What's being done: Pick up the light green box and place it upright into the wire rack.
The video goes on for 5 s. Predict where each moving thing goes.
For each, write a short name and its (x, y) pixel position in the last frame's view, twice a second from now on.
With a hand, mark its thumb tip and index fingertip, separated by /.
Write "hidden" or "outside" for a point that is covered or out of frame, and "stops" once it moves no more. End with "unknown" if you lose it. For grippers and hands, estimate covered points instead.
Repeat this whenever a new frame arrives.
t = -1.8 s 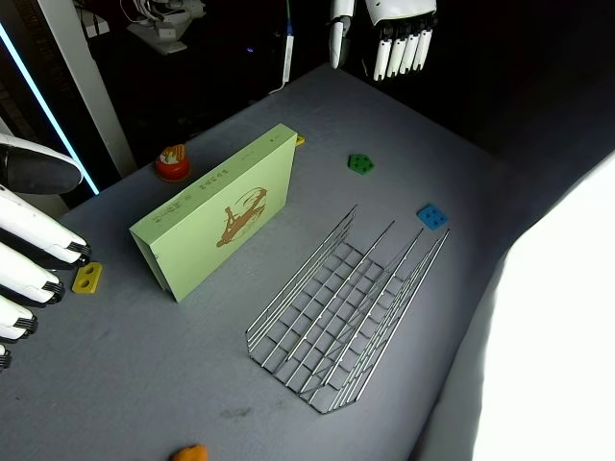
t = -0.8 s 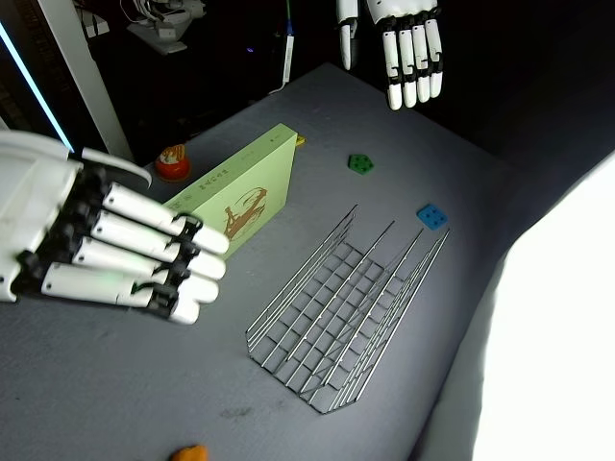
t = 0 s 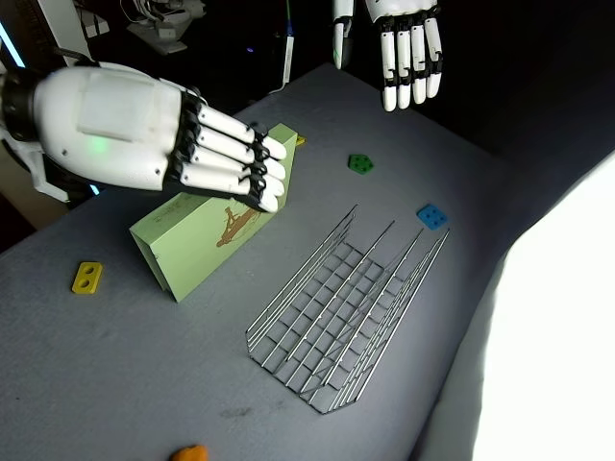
light green box: (220, 208) (220, 208) (220, 208) (220, 208) (223, 210) (217, 209) (245, 193) (279, 195) (308, 215) (316, 229) (315, 225)
left robot hand: (208, 130)/(284, 153) (223, 151)/(305, 163) (220, 163)/(302, 175) (222, 183)/(308, 196) (227, 187)/(306, 199) (228, 187)/(262, 196) (257, 156)/(298, 162) (296, 149)/(338, 154) (331, 170)/(370, 174) (339, 186)/(376, 189) (339, 184)/(376, 187)
right robot hand: (338, 67)/(389, 109) (339, 67)/(395, 109) (326, 66)/(383, 112) (323, 65)/(380, 111) (323, 66)/(380, 111) (322, 66)/(377, 111) (324, 63)/(379, 110) (325, 63)/(380, 109) (320, 63)/(375, 108) (315, 63)/(372, 107) (322, 68)/(378, 110)

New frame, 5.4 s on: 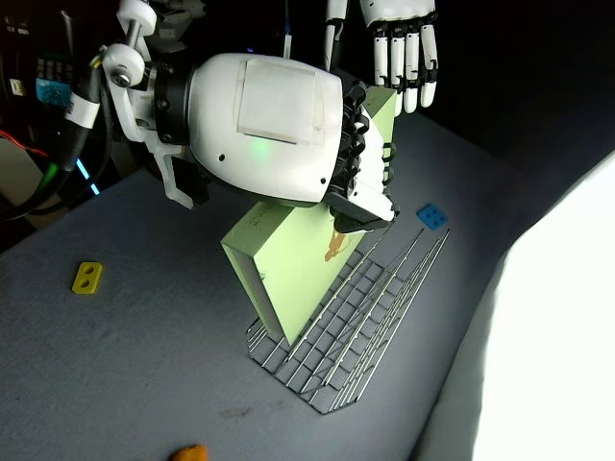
light green box: (311, 217) (315, 229) (312, 230) (312, 232) (310, 245) (313, 262) (315, 269) (321, 275) stops
left robot hand: (333, 176)/(370, 180) (336, 196)/(373, 202) (332, 198)/(368, 202) (332, 200)/(367, 205) (329, 217)/(362, 221) (331, 235)/(364, 242) (333, 244)/(371, 252) (334, 244)/(384, 256) (327, 215)/(395, 244) (260, 180)/(308, 245) (178, 157)/(189, 255)
right robot hand: (328, 72)/(381, 114) (314, 70)/(363, 118) (315, 72)/(363, 119) (314, 72)/(364, 119) (314, 72)/(363, 119) (313, 72)/(361, 120) (313, 73)/(360, 121) (312, 73)/(358, 121) (310, 73)/(357, 122) (310, 73)/(354, 118) (310, 74)/(349, 113)

